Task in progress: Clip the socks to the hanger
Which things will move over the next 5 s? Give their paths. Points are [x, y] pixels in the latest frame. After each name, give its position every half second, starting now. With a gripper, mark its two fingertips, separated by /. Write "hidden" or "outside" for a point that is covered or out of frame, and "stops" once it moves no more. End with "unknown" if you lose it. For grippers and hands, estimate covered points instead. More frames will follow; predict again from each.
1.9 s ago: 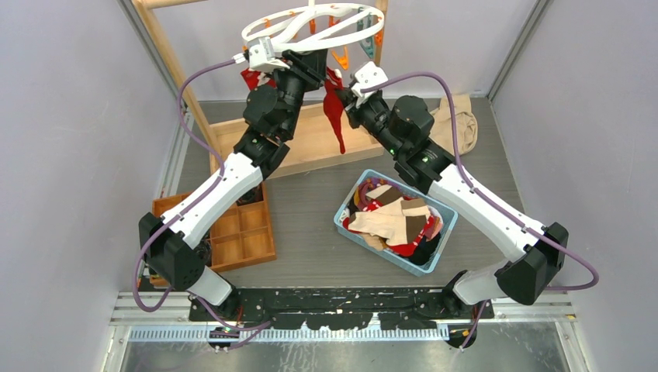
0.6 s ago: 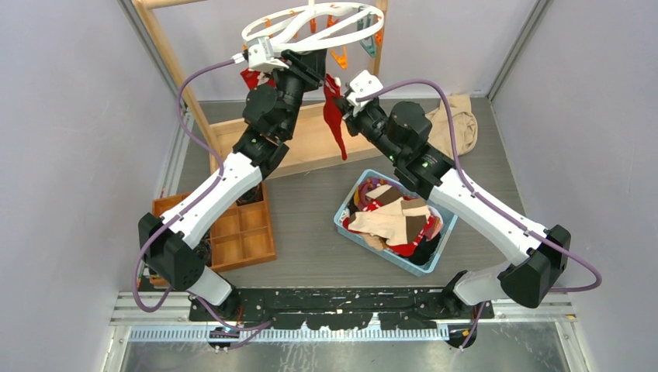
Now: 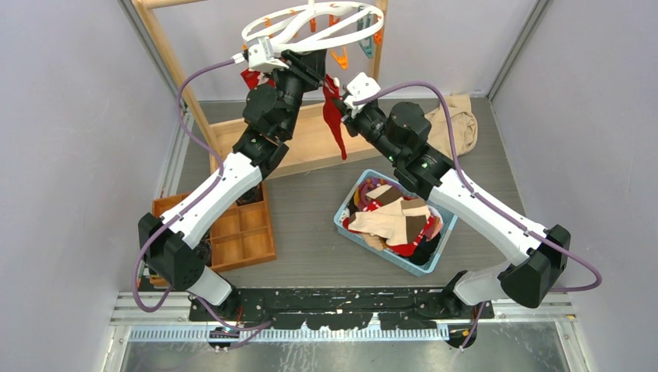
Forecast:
robot's right gripper: [333, 98]/[333, 98] [334, 93]/[334, 93] [331, 93]/[331, 93] [331, 93]/[331, 93] [328, 92]/[328, 91] [327, 89]/[327, 89] [327, 86]/[327, 86] [329, 82]/[329, 82] [330, 82]/[330, 82] [326, 82]/[326, 82] [320, 79]/[320, 78]

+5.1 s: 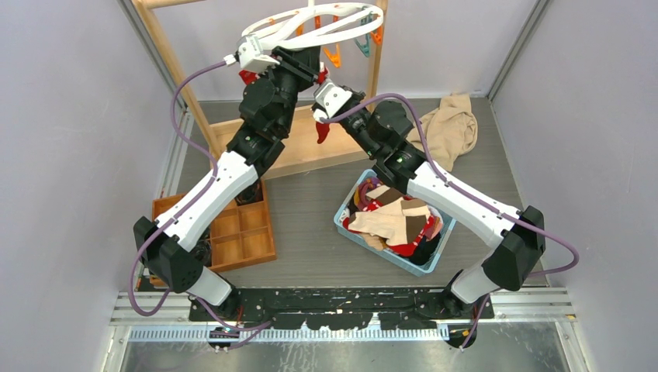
robot's left gripper: [309, 49]/[315, 44] [308, 49]/[314, 44] [301, 61]/[316, 48] [293, 66]/[314, 49] [290, 68]/[311, 54] [282, 69]/[300, 55] [288, 71]/[298, 60] [286, 84]/[297, 76] [274, 75]/[286, 70] [277, 70]/[291, 67] [283, 74]/[295, 70]
robot's right gripper: [320, 77]/[321, 77] [321, 75]/[321, 75] [325, 74]/[325, 74] [328, 81]/[328, 80] [331, 81]/[331, 80] [332, 80]/[332, 80] [332, 82]/[333, 82] [327, 85]/[327, 84] [314, 93]/[314, 92] stops

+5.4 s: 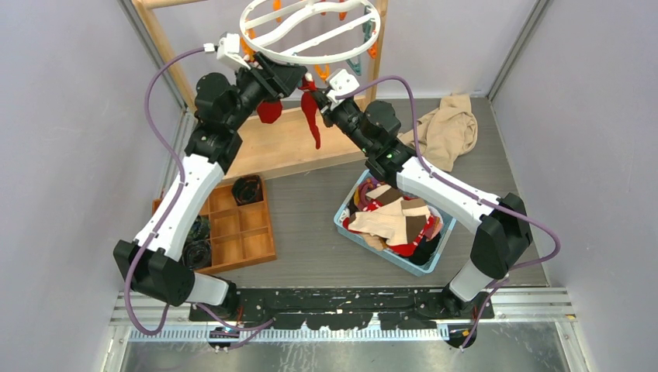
red sock with white bow: [311, 108] [311, 108] [311, 108] [319, 109] [315, 111] [315, 108] [312, 110] [305, 109] [307, 111] [307, 111] [289, 105]
robot's left gripper: [293, 71]/[305, 67] [297, 67]/[307, 64] [301, 67]/[304, 66] [298, 67]/[302, 66] [294, 64]/[298, 63] [291, 63]/[295, 61] [291, 63]/[295, 61] [291, 63]/[295, 61] [285, 68]/[297, 62] [274, 75]/[295, 64] [264, 107]/[288, 104]
robot's right gripper: [310, 90]/[310, 89] [310, 89]/[310, 89] [310, 89]/[310, 89] [317, 91]/[317, 90] [314, 93]/[315, 92] [314, 89]/[314, 89] [309, 88]/[309, 88] [302, 86]/[303, 86] [304, 85]/[304, 85] [298, 94]/[311, 84] [310, 130]/[330, 105]

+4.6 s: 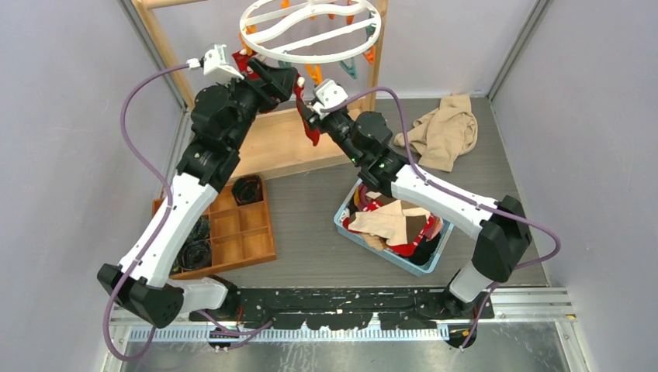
red sock with white bow: [306, 111] [286, 104] [297, 106] stops
beige and brown sock: [386, 218] [386, 218] [386, 218] [386, 218] [386, 218] [386, 218] [386, 218] [387, 215] [391, 209] [381, 188] [373, 169]
robot's left gripper: [272, 78]/[294, 68] [267, 119]/[290, 118] [282, 179]/[301, 180] [286, 185]/[300, 178] [288, 191]/[299, 181] [286, 194]/[296, 187] [290, 191]/[299, 186] [295, 187]/[304, 184] [299, 186]/[307, 183] [327, 202]/[335, 209] [353, 203]/[365, 226]
robot's right gripper: [298, 100]/[314, 87] [316, 137]/[336, 109] [374, 183]/[392, 158] [392, 203]/[411, 185] [397, 220]/[412, 206] [405, 233]/[413, 223] [405, 225]/[407, 223] [408, 212]/[409, 211] [406, 203]/[406, 203] [396, 182]/[396, 181] [384, 154]/[385, 154]

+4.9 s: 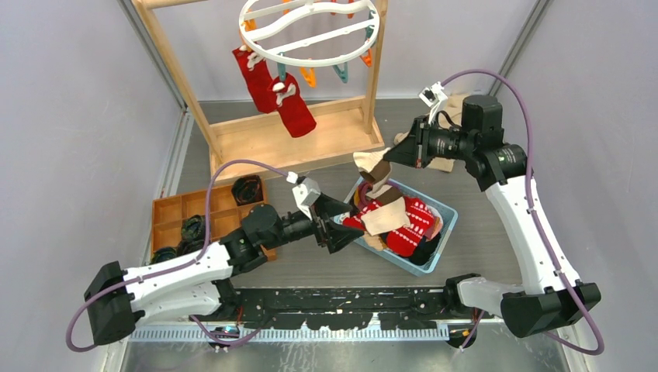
beige and brown sock: [373, 170] [369, 167] [366, 165] [346, 172] [323, 181] [314, 184] [321, 188] [329, 197] [337, 210] [339, 216] [336, 217]
robot's left gripper: [352, 206]/[363, 228] [356, 187]/[369, 208] [368, 176]/[375, 186] [363, 176]/[363, 177] [324, 181]/[324, 181] [318, 176]/[318, 176] [320, 177]/[320, 176] [320, 177]/[320, 176] [299, 186]/[307, 191] [308, 178]/[320, 200] [334, 191]/[342, 210]
robot's right gripper: [385, 156]/[386, 155] [378, 151]/[378, 151] [375, 150]/[376, 150] [374, 150]/[375, 150] [375, 188]/[380, 158] [354, 214]/[348, 178] [330, 194]/[329, 166] [330, 180]/[330, 180] [348, 186]/[348, 185] [345, 198]/[345, 198] [342, 196]/[342, 196]

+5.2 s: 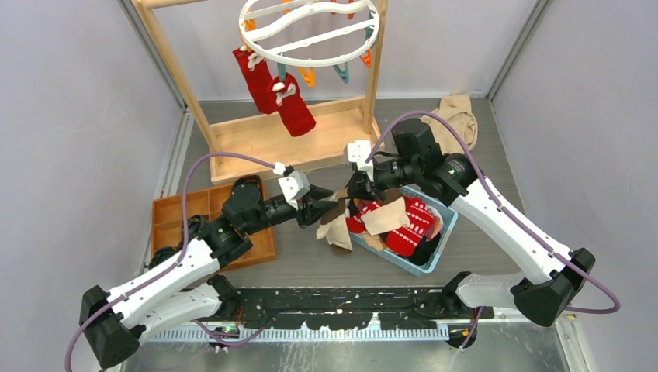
beige and brown sock: [335, 218] [328, 209] [323, 202] [324, 198] [329, 199] [334, 201] [335, 201] [334, 200] [334, 203] [341, 220] [347, 233]
robot's left gripper: [334, 193]/[338, 202] [329, 195]/[330, 195] [319, 184]/[320, 184] [322, 176]/[323, 177] [330, 177]/[331, 178] [341, 177]/[342, 178] [334, 176]/[335, 177] [322, 184]/[335, 195] [296, 190]/[316, 218] [318, 196]/[328, 216] [332, 206]/[334, 212]
robot's right gripper: [341, 195]/[341, 194] [341, 197]/[342, 174] [352, 200]/[355, 173] [333, 201]/[339, 181] [323, 177]/[336, 166] [327, 165]/[330, 164] [329, 164]/[329, 164] [332, 160]/[332, 160] [334, 179]/[335, 179] [341, 207]/[341, 207] [341, 212]/[341, 212]

